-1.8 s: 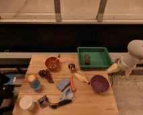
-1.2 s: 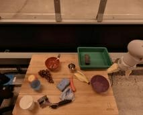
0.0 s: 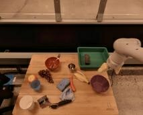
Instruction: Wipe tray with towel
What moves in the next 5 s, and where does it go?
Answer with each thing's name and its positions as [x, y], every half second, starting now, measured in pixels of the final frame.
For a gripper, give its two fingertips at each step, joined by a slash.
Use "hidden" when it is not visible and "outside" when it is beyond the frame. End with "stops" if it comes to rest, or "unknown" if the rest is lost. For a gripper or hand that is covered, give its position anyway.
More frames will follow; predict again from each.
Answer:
robot's right gripper: [100, 72]/[117, 73] [86, 74]/[101, 71] [86, 74]/[101, 71] [76, 83]/[90, 78] [65, 90]/[79, 83] [65, 91]/[79, 83] [61, 95]/[75, 87] [59, 96]/[73, 88] [59, 99]/[72, 92] [62, 99]/[69, 96] [65, 97]/[66, 96]

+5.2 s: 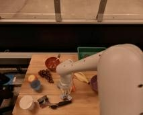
blue-white towel: [66, 96] [71, 85] [77, 68] [79, 64] [81, 60] [85, 56] [93, 56] [92, 56] [97, 59] stops
robot's right gripper: [66, 94]/[67, 94] [72, 82]/[73, 82] [78, 66]/[79, 65] [80, 62]/[81, 62] [83, 59]/[83, 59] [85, 54]/[86, 55] [94, 55]/[95, 55] [94, 55]/[95, 55] [99, 58]/[100, 59] [101, 57]/[102, 58] [101, 59]/[101, 59]

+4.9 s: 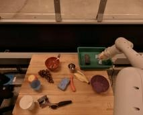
blue-white towel: [99, 58] [97, 60] [95, 60] [95, 60] [98, 58] [96, 57] [95, 59] [99, 58] [99, 58] [98, 58] [97, 57]
robot's right gripper: [101, 58]/[102, 59] [99, 60]/[100, 61] [98, 59]/[98, 60] [96, 59]/[97, 59] [100, 58]/[101, 58] [99, 56]/[99, 56] [96, 58]/[96, 58] [101, 58]/[102, 58] [96, 56]/[96, 56] [94, 57]/[95, 57] [100, 55]/[101, 55]

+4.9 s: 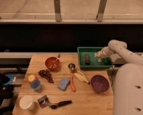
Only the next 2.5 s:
blue-white towel: [98, 57] [95, 57] [93, 57] [97, 59] [97, 57] [95, 57]
robot's right gripper: [100, 56]/[101, 56] [97, 53]/[97, 53] [95, 57]/[95, 57] [100, 58]/[100, 58] [99, 55]/[99, 55] [96, 57]/[97, 57]

